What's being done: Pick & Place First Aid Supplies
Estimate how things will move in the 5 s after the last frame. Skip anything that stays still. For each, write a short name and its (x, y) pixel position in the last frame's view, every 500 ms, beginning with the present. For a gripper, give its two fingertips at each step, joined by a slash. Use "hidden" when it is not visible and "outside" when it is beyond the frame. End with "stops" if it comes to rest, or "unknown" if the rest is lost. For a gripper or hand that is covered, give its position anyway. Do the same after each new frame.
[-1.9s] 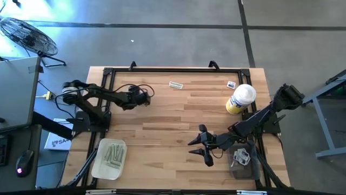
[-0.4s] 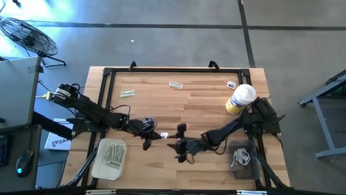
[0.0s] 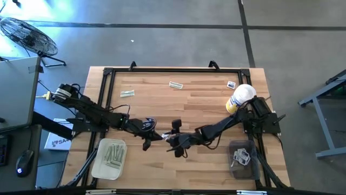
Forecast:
small square wipe packet: (165, 135) (166, 135) (171, 138) hidden hidden hidden hidden hidden (237, 148) stops
robot's left gripper: (162, 139)/(162, 139) (164, 135)/(164, 135) (161, 130)/(162, 134) (158, 130)/(159, 134) (158, 130)/(158, 134) (158, 131)/(158, 135) (157, 132)/(158, 136) (159, 130)/(159, 134) stops
robot's right gripper: (165, 140)/(164, 135) (164, 137)/(164, 137) (169, 138)/(169, 138) (212, 150)/(212, 150) (241, 153)/(241, 153) (238, 152)/(238, 152) (243, 155)/(245, 153) (233, 150)/(235, 147) (206, 112)/(208, 109) (216, 83)/(221, 80) (221, 86)/(228, 84)

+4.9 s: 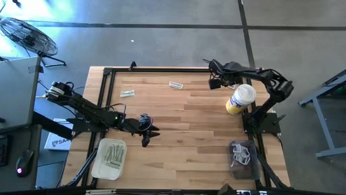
robot's right gripper: (220, 85)/(227, 84) (224, 85)/(230, 84) (225, 83)/(230, 83) (226, 85)/(230, 85) (225, 84)/(229, 85) (225, 85)/(229, 85) (223, 86)/(226, 86) (228, 83)/(231, 83) (228, 85)/(230, 85) (231, 81)/(233, 82) (232, 83)/(232, 83)

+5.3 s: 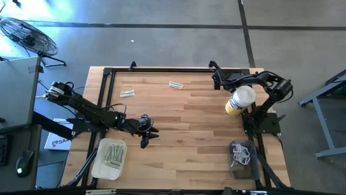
small square wipe packet: hidden hidden hidden hidden hidden hidden hidden hidden (196, 110) (200, 126) (217, 148)
robot's right gripper: (231, 84)/(231, 84) (227, 85)/(227, 85) (212, 89)/(212, 89) (200, 103)/(200, 103) (198, 105)/(199, 103) (196, 106)/(198, 103) (199, 106)/(201, 104) (200, 106)/(200, 106) (197, 113)/(197, 113) (198, 127)/(198, 127) (220, 153)/(220, 153)

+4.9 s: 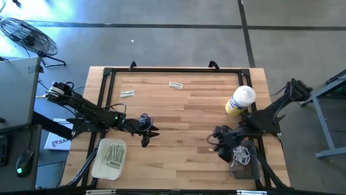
small square wipe packet: (212, 148) (237, 148) hidden (241, 153) stops
wrapped adhesive bandage: (176, 85) (176, 85) (176, 85) (176, 85) (176, 85) (176, 85) (176, 85) (176, 85) (178, 90) (174, 115) (171, 130)
robot's left gripper: (159, 130)/(160, 134) (159, 130)/(160, 134) (159, 130)/(160, 134) (161, 130)/(161, 134) (158, 132)/(158, 137) (157, 132)/(157, 137) (157, 132)/(157, 137) (156, 131)/(157, 136) (156, 129)/(156, 133) (158, 125)/(159, 130) (167, 129)/(168, 136)
robot's right gripper: (212, 150)/(212, 150) (242, 154)/(242, 154) (241, 156)/(242, 155) (210, 135)/(211, 131) (179, 107)/(182, 102) (175, 93)/(178, 88) (177, 90)/(180, 86) (181, 92)/(182, 89) (182, 94)/(182, 94) (179, 118)/(179, 118) (178, 133)/(178, 133)

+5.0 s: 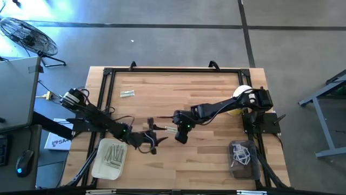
wrapped adhesive bandage: (171, 130) (170, 134) (170, 134) (166, 137) (159, 142) hidden hidden hidden (115, 153) stops
robot's left gripper: (167, 129)/(168, 136) (167, 128)/(168, 135) (167, 134)/(167, 134) (166, 136)/(166, 136) (142, 146)/(142, 146) (112, 153)/(112, 153) (109, 151)/(109, 152) (113, 155)/(114, 161) (138, 111)/(143, 114) (137, 93)/(141, 94) (133, 90)/(137, 90)
robot's right gripper: (178, 133)/(178, 133) (176, 138)/(176, 138) (176, 137)/(176, 136) (180, 135)/(181, 133) (189, 136)/(191, 132) (192, 143)/(193, 138) (194, 148)/(195, 143) (194, 148)/(195, 143) (191, 155)/(192, 149) (184, 152)/(186, 147) (183, 150)/(185, 145)

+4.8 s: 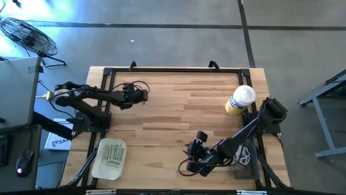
robot's left gripper: (133, 90)/(137, 90) (132, 91)/(137, 90) (134, 91)/(134, 91) (147, 98)/(147, 98) (143, 123)/(143, 123) (116, 155)/(116, 155) (120, 158)/(120, 158) (120, 157)/(120, 157) (120, 151)/(121, 158) (147, 137)/(147, 144) (166, 118)/(167, 125)
robot's right gripper: (184, 150)/(185, 146) (183, 150)/(185, 145) (184, 151)/(186, 146) (185, 151)/(187, 146) (190, 150)/(192, 145) (194, 148)/(196, 143) (192, 147)/(194, 143) (192, 148)/(194, 143) (187, 152)/(188, 147) (177, 149)/(177, 149) (181, 144)/(181, 144)

